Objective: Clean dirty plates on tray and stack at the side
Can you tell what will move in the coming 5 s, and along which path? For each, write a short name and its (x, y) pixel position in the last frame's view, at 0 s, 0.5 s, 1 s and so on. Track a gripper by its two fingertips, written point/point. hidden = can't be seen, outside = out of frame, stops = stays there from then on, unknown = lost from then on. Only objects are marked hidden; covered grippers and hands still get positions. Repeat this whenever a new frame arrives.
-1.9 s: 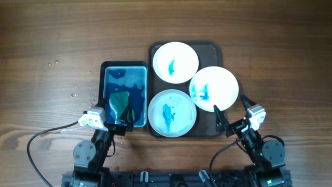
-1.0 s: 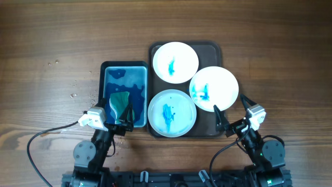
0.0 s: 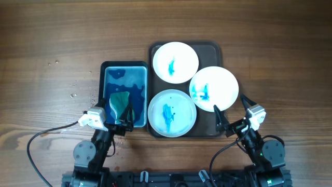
robot's left gripper: (106, 99)/(130, 103) (106, 99)/(130, 103) (106, 99)/(130, 103) (108, 96)/(131, 102) (110, 101)/(133, 100) (106, 110)/(130, 100) (122, 112)/(126, 110) (120, 111)/(130, 107) (119, 98)/(123, 97) (114, 103)/(123, 100) (118, 109)/(125, 107)
robot's right gripper: (215, 105)/(240, 95) (215, 105)/(240, 95) (215, 105)/(240, 95) (212, 108)/(235, 96) (216, 105)/(240, 96) (202, 102)/(216, 100) (196, 109)/(208, 108) (196, 108)/(209, 108) (197, 108)/(211, 107) (208, 109)/(223, 111) (197, 111)/(208, 110)

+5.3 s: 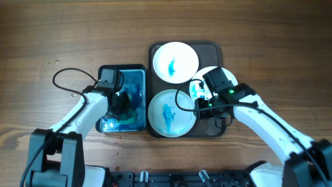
green sponge: (125, 110) (123, 104) (137, 101) (165, 101) (159, 104) (159, 104) (160, 104) (161, 102) (172, 98) (176, 102) (161, 103)
light blue plate: (172, 113) (171, 111) (171, 109) (172, 107) (172, 107) (173, 106) (173, 104) (173, 103) stops
white plate with blue smears: (214, 89) (215, 87) (216, 86) (216, 86) (216, 86) (216, 86) (217, 85) stops
white plate with blue streak: (175, 62) (175, 62) (175, 62) (175, 62) (175, 62) (176, 61) (176, 60) (177, 58) stops
robot's left gripper: (124, 109)/(124, 109) (122, 106)/(122, 106) (139, 90)/(139, 90) (170, 102)/(170, 102) (155, 103)/(155, 103) (183, 99)/(183, 99) (185, 108)/(185, 108) (156, 102)/(156, 102) (181, 96)/(181, 96) (183, 105)/(183, 105) (155, 102)/(155, 102)
robot's right gripper: (195, 113)/(206, 113) (192, 111)/(198, 111) (194, 107)/(195, 107) stops

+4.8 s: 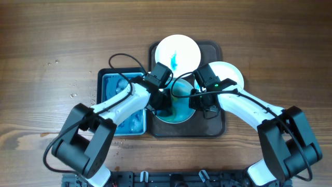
green sponge: (165, 103) (155, 102) (139, 105) (123, 115) stops
light blue plate: (173, 101) (173, 101) (172, 101) (173, 103) (173, 107) (156, 95) (140, 84) (128, 76) (132, 77) stops
robot's left gripper: (165, 105)/(165, 105) (151, 102)/(151, 102) (129, 99)/(129, 99) (119, 112)/(128, 110) (104, 103)/(130, 94) (86, 116)/(111, 102) (73, 126)/(98, 107) stops
robot's right gripper: (196, 105)/(196, 105) (195, 105)/(196, 105) (195, 104)/(196, 105) (195, 104)/(195, 104) (202, 109)/(202, 109) (174, 86)/(175, 86) (149, 73)/(150, 73) stops

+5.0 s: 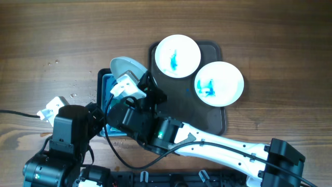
light blue plate: (134, 76) (135, 75) (133, 77) (177, 66) (254, 61) (274, 79) (260, 83) stops
white plate with blue smears: (219, 84) (219, 84) (219, 84) (219, 84) (219, 84) (219, 84) (219, 84) (215, 88) (204, 97) (194, 105) (187, 111)
robot's left gripper: (73, 126)/(97, 107) (73, 126)/(97, 107) (73, 126)/(97, 107) (73, 126)/(97, 107) (73, 126)/(97, 107) (73, 126)/(97, 107) (73, 126)/(97, 107) (73, 126)/(97, 107) (73, 126)/(97, 107) (73, 126)/(97, 107) (87, 120)/(108, 103)
robot's right gripper: (148, 72)/(149, 72) (150, 71)/(151, 71) (149, 74)/(149, 74) (194, 61)/(194, 61) (300, 77)/(300, 77) (295, 97)/(295, 97) (268, 95)/(274, 99) (242, 77)/(259, 84) (242, 91)/(242, 92) (228, 96)/(228, 96) (208, 110)/(214, 111)

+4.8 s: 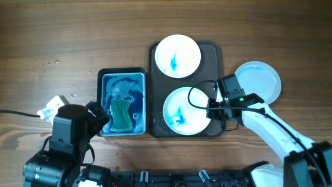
green sponge: (121, 115) (121, 115) (120, 115) (121, 113) (122, 110) (123, 113) (123, 113) (140, 101) (159, 94) (182, 103) (176, 98)
white plate with blue smears: (187, 111) (188, 111) (188, 111) (188, 111) (188, 111) (188, 111) (188, 111) (188, 111) (187, 110) (186, 105) (186, 104)
robot's left gripper: (75, 125)/(99, 105) (102, 124)/(117, 113) (124, 125)/(127, 124) (122, 117)/(133, 113) (123, 105)/(123, 105) (112, 113)/(125, 109) (123, 115)/(123, 115) (127, 87)/(127, 87) (161, 93)/(161, 93) (187, 104)/(187, 104) (168, 101)/(168, 101)
robot's right gripper: (210, 112)/(211, 112) (209, 97)/(216, 97) (211, 97)/(219, 97) (212, 98)/(219, 98) (212, 98)/(219, 99) (212, 99)/(219, 99) (216, 98)/(226, 100) (213, 104)/(220, 105) (208, 106)/(209, 106) stops

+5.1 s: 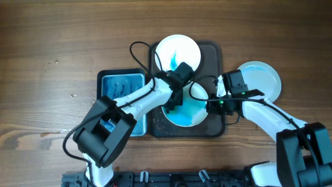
green sponge: (174, 96) (197, 99) (183, 99) (173, 98) (148, 92) (122, 108) stops
white plate with blue smears: (185, 104) (191, 101) (190, 102) (188, 103) (189, 106) (186, 103) (156, 92) (130, 82) stops
robot's left gripper: (170, 100)/(170, 100) (203, 102)/(203, 102) (200, 108)/(200, 108) (169, 99)/(169, 99) (145, 93)/(145, 93) (115, 107)/(120, 105) (90, 106)/(114, 89) (81, 108)/(104, 91) stops
robot's right gripper: (208, 108)/(208, 108) (212, 107)/(212, 107) (211, 107)/(211, 107) (210, 107)/(210, 107) (212, 111)/(213, 111) (210, 100)/(210, 100) (180, 74)/(180, 74) (153, 74)/(153, 74) (147, 75)/(148, 75) (146, 78)/(146, 77) (143, 78)/(143, 78)

